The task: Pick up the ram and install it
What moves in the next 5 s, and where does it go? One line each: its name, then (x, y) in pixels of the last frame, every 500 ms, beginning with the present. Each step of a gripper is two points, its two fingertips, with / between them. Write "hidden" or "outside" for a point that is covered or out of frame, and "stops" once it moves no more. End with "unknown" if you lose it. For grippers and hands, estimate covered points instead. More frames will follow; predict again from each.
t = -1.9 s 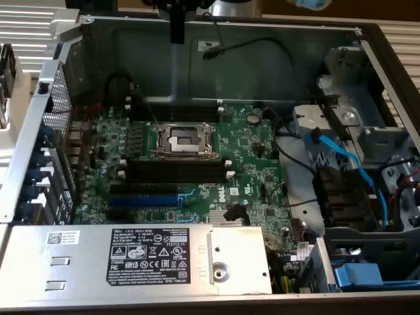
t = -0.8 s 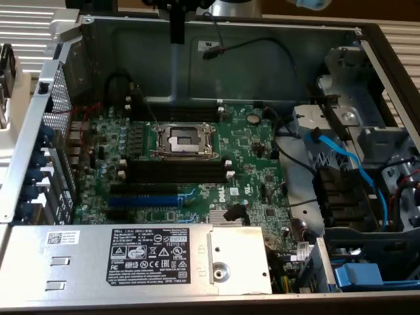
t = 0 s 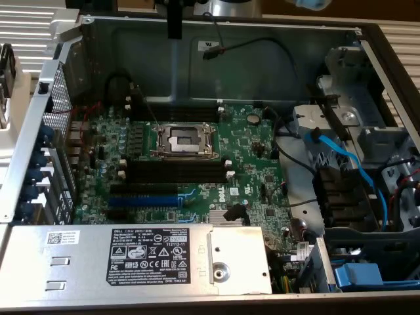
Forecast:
gripper: (175, 34)/(174, 34) (159, 29)/(159, 29) (140, 25)/(140, 25) (123, 22)/(123, 22) (100, 19)/(100, 19) (81, 16)/(81, 16) (61, 12)/(61, 12) (40, 10)/(40, 10) (18, 9)/(18, 8) outside outside

